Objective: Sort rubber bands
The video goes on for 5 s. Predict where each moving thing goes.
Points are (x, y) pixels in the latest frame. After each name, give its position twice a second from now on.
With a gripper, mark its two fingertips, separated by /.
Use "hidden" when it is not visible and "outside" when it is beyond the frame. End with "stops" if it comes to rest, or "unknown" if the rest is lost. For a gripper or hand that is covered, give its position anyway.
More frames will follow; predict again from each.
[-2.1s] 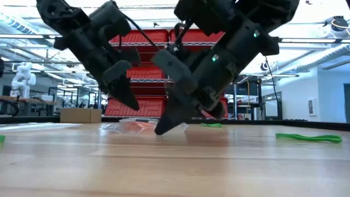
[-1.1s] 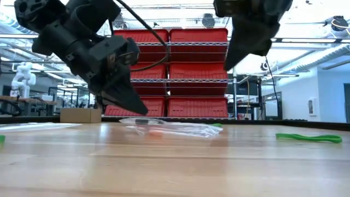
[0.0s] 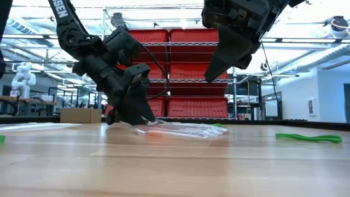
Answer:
clear zip bag with orange rubber bands: (180, 130) (184, 131) (185, 131) (187, 132) (187, 132) (185, 131) (181, 127) (180, 128) (179, 126) (192, 124) (197, 123)
robot's left gripper: (147, 129)/(153, 122) (156, 139)/(161, 135) (158, 133)/(158, 133) (159, 92)/(159, 92) (152, 118)/(154, 114) (164, 127)/(167, 120) (158, 135)/(162, 128) (158, 133)/(161, 125) (159, 129)/(160, 128) (169, 124)/(169, 124) (173, 123)/(173, 123)
robot's right gripper: (206, 77)/(206, 81) (200, 97)/(201, 99) (196, 98)/(198, 99) (194, 97)/(195, 97) (197, 118)/(198, 119) (185, 125)/(190, 131) (184, 131)/(184, 131) (178, 123)/(178, 123) (177, 114)/(177, 114) (188, 95)/(190, 97) (181, 88)/(183, 94)

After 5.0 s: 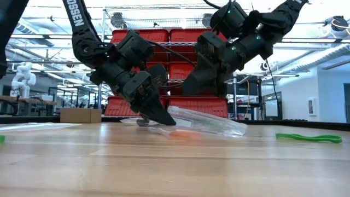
clear zip bag with orange rubber bands: (197, 123) (201, 123) (203, 123) (201, 125) (202, 126) (205, 123) (206, 122) (204, 123) (194, 116) (187, 111) (186, 111)
robot's left gripper: (173, 123)/(173, 123) (175, 120)/(175, 120) (177, 119)/(177, 119) (177, 119)/(177, 119) (176, 119)/(176, 118) (181, 99)/(180, 95) (183, 101)/(182, 100) (184, 102)/(184, 102) (178, 85)/(178, 85) (175, 80)/(175, 80) (174, 82)/(174, 82)
robot's right gripper: (181, 88)/(183, 94) (177, 97)/(180, 102) (176, 105)/(177, 108) (180, 110)/(180, 110) (183, 110)/(183, 110) (187, 101)/(187, 101) (189, 99)/(189, 99) (195, 104)/(195, 105) (211, 106)/(211, 106) (226, 109)/(226, 109) (233, 113)/(233, 113)

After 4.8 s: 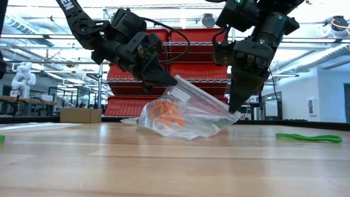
clear zip bag with orange rubber bands: (186, 111) (186, 111) (184, 119) (180, 130) (222, 131) (248, 130) (268, 130) stops
empty clear zip bag: (34, 127) (34, 127) (34, 127) (34, 127) (34, 127) (34, 127) (34, 127) (34, 127) (60, 128) (69, 130) (84, 130)
robot's left gripper: (174, 82)/(174, 82) (174, 83)/(174, 83) (173, 87)/(173, 86) (170, 83)/(170, 82) (152, 67)/(152, 67) (123, 83)/(123, 83) (54, 110)/(54, 110) (54, 124)/(54, 124) (96, 117)/(96, 117) (26, 118)/(26, 118) (62, 125)/(62, 125)
robot's right gripper: (231, 112)/(231, 112) (234, 113)/(234, 114) (231, 108)/(232, 111) (192, 106)/(193, 108) (233, 134)/(233, 134) (272, 101)/(272, 101) (248, 73)/(248, 73) (232, 82)/(232, 82) (225, 79)/(225, 79) (222, 81)/(222, 81) (166, 90)/(166, 90)

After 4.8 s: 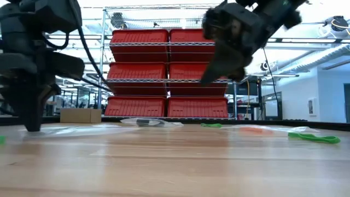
empty clear zip bag: (80, 130) (91, 131) (102, 131) (104, 131) (139, 132) (170, 132) (170, 132) (170, 132) (148, 134) (128, 135) (116, 136)
robot's left gripper: (36, 132)/(36, 132) (79, 111)/(79, 111) (83, 98)/(83, 98) (93, 80)/(93, 80) (97, 66)/(97, 66) (112, 79)/(112, 79) (168, 101)/(168, 101) (168, 130)/(168, 130) (143, 130)/(143, 130) (142, 100)/(142, 100) (176, 111)/(176, 111)
robot's right gripper: (199, 85)/(199, 85) (146, 120)/(146, 120) (180, 108)/(180, 108) (109, 98)/(109, 98) (144, 147)/(144, 147) (182, 89)/(182, 89) (183, 132)/(183, 132) (210, 147)/(210, 147) (248, 124)/(248, 124) (190, 112)/(190, 112) (182, 151)/(182, 151)

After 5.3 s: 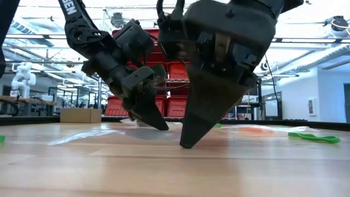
empty clear zip bag: (121, 136) (124, 135) (125, 134) (125, 134) (125, 133) (127, 132) (138, 113) (168, 86) (184, 53) (182, 27) (181, 22)
robot's left gripper: (165, 129)/(165, 129) (154, 126)/(154, 126) (123, 80)/(123, 80) (103, 62)/(103, 62) (103, 62)/(103, 62) (102, 64)/(101, 63) (113, 48)/(113, 48) (120, 12)/(120, 12) (107, 30)/(107, 30) (112, 42)/(108, 34) (133, 37)/(132, 31)
robot's right gripper: (189, 153)/(189, 153) (202, 150)/(202, 150) (195, 118)/(195, 118) (150, 119)/(148, 108) (140, 130)/(133, 113) (108, 139)/(105, 129) (114, 98)/(114, 98) (165, 38)/(165, 38) (188, 11)/(188, 11) outside outside

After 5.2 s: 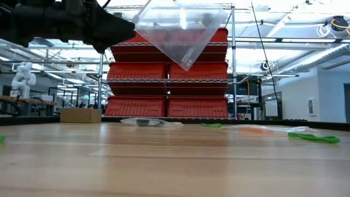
empty clear zip bag: (180, 21) (178, 21) (176, 34) (170, 55) (161, 81) (172, 86) (173, 89) (170, 92) (171, 95) (171, 98) (168, 97)
robot's left gripper: (136, 34)/(135, 27) (137, 35)/(137, 34) (136, 31)/(136, 31) (128, 59)/(128, 59) (127, 66)/(127, 66) (135, 64)/(135, 64) (136, 66)/(136, 66) (136, 66)/(136, 66) (135, 67)/(135, 67) (135, 66)/(134, 65) (140, 61)/(137, 55)
robot's right gripper: outside outside (187, 1)/(187, 1) (197, 4)/(199, 4) (172, 27)/(176, 31) (135, 38)/(142, 39) (132, 48)/(141, 49) (138, 60)/(141, 60) (147, 68)/(147, 68) (151, 70)/(151, 70) (148, 66)/(148, 66)

